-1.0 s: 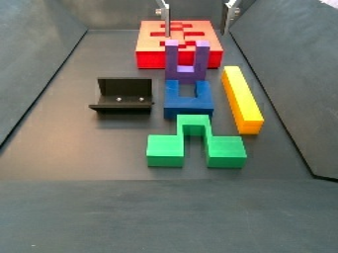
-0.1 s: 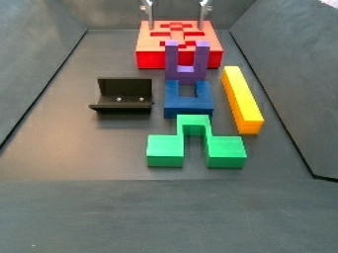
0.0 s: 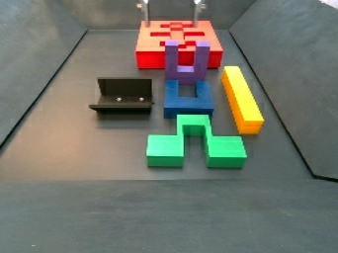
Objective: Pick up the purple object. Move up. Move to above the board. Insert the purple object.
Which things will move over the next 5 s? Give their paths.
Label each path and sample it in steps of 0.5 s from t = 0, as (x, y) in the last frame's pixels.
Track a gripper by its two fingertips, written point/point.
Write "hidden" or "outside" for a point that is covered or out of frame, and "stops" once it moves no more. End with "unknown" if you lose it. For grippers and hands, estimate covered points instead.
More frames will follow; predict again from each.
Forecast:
purple U-shaped block: (187, 62) (187, 62) (187, 62) (187, 62) (187, 62) (187, 61) (186, 60) (185, 60) (185, 58) (186, 33) (189, 8)
gripper: (148, 24)/(191, 25) (134, 28)/(172, 31) (142, 30)/(178, 33) (145, 37)/(180, 37) (151, 46)/(186, 46) (160, 55)/(181, 54) (162, 53)/(177, 52) (161, 53)/(176, 53) (161, 53)/(176, 53) (159, 33)/(176, 33) outside

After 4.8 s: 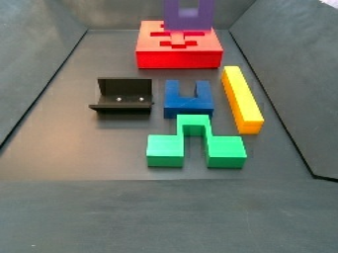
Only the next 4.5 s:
purple U-shaped block: (189, 8) hidden hidden hidden hidden (170, 2) (173, 6) (175, 9) (177, 12) (178, 13)
gripper: outside outside outside outside outside outside outside outside outside/(170, 0) (160, 2)/(172, 3)

